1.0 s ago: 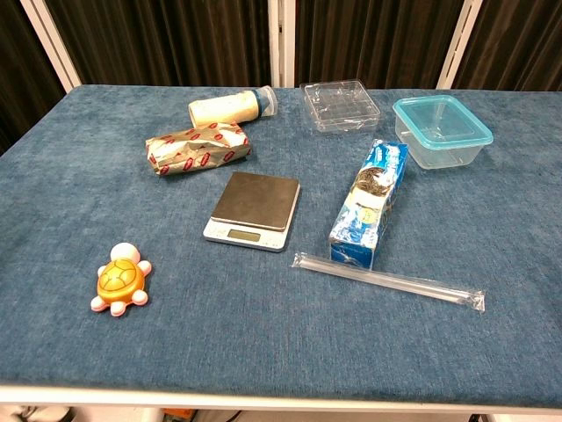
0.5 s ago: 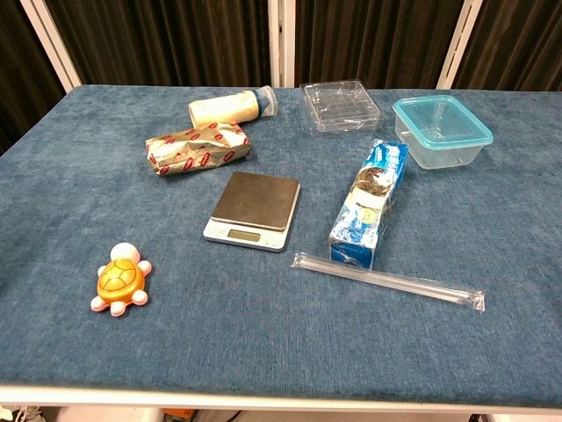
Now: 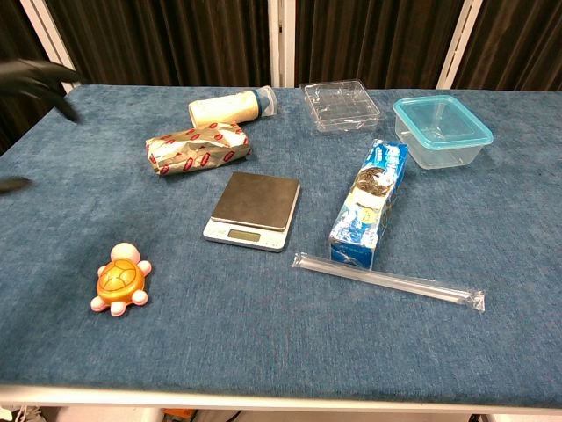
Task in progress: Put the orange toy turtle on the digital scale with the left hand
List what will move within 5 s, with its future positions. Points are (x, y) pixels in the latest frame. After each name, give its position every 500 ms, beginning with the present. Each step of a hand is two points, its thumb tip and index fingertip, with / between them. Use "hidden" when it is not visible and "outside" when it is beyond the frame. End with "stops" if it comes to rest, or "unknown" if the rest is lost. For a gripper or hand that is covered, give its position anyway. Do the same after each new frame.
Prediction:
left robot hand: (31, 183)/(77, 120) (134, 251)/(170, 188) (153, 273)/(191, 208) (165, 287)/(201, 224) (176, 279)/(209, 228) (180, 255)/(208, 228) (185, 253)/(213, 227) (186, 255)/(214, 230) (187, 258)/(216, 233) (187, 254)/(215, 229) (143, 245)/(188, 168)

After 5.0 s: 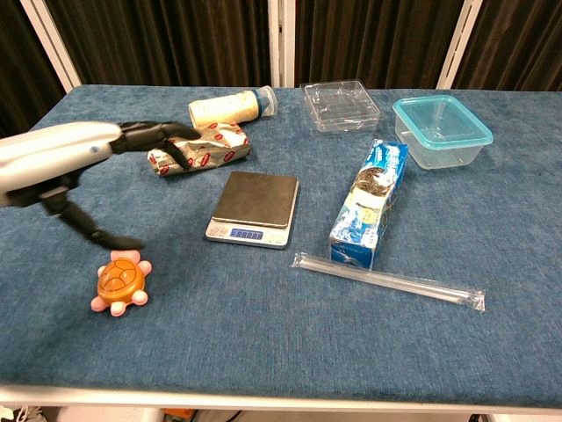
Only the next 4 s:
orange toy turtle: (121, 280) (121, 280) (121, 280) (115, 280) (117, 243) (185, 164) (241, 169) (266, 178) (271, 180)
left robot hand: (143, 245)/(188, 168) (107, 300)/(167, 219) (105, 323)/(165, 260) (119, 314)/(150, 277) (136, 271)/(148, 246) (204, 187)/(211, 166) (258, 189)/(263, 171) (263, 202)/(285, 171) (233, 184)/(268, 138)

